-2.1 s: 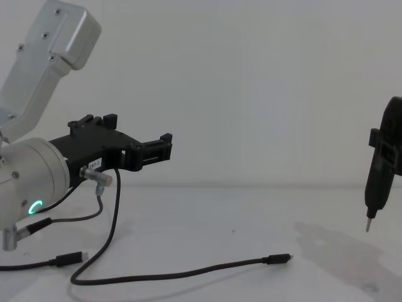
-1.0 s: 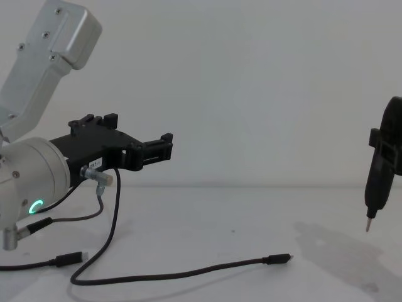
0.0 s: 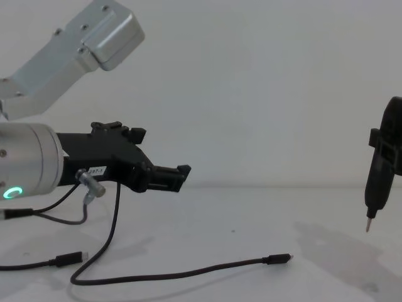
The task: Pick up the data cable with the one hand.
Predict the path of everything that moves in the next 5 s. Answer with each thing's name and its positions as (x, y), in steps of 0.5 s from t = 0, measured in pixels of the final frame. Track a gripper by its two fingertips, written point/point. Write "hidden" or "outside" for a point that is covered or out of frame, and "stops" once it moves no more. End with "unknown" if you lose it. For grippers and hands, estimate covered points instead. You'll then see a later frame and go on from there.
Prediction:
black data cable: (119, 252) (119, 252) (119, 252) (119, 252) (119, 252) (119, 252) (119, 251) (118, 249) (112, 243) (112, 241) (115, 234)
black soldering iron: (384, 159) (384, 159) (384, 159) (384, 159) (384, 159) (384, 159) (384, 159) (384, 159) (384, 159) (384, 159) (384, 145)
left gripper: (187, 171)/(143, 134) (196, 195)/(161, 149) (205, 218)/(176, 164) (211, 238)/(182, 183) (216, 258)/(188, 200) (221, 273)/(192, 214) (221, 278)/(194, 221) (220, 270)/(199, 229) (212, 256)/(204, 240) (209, 251)/(205, 242) (212, 238)/(209, 231)
right gripper: (373, 138)/(384, 137) (373, 138)/(384, 137) (373, 138)/(384, 137) (373, 138)/(384, 137) (373, 138)/(384, 137) (373, 138)/(384, 137) (373, 138)/(384, 137) (373, 138)/(384, 137) (373, 138)/(384, 137) (373, 138)/(384, 137) (375, 121)/(386, 121)

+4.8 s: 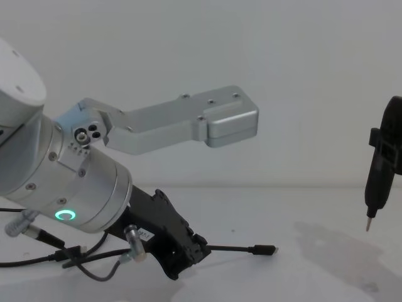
black data cable: (112, 240) (118, 226) (126, 212) (132, 198) (137, 189) (138, 187) stops
black soldering iron: (384, 159) (385, 124) (386, 94) (382, 80) (376, 73) (375, 70) (374, 67) (370, 64) (372, 65) (377, 67) (379, 68)
left gripper: (209, 250)/(205, 242) (217, 221)/(214, 214) (225, 194)/(221, 187) (233, 166)/(229, 159) (241, 148)/(238, 140) (243, 142)/(241, 134) stops
right gripper: (373, 137)/(384, 136) (378, 97)/(389, 98) (389, 48)/(398, 53) (391, 28)/(400, 34) (384, 24)/(394, 30) (382, 23)/(391, 29) (380, 20)/(390, 25) (377, 18)/(386, 24) (378, 17)/(388, 23) (384, 17)/(393, 23) (386, 17)/(395, 23)

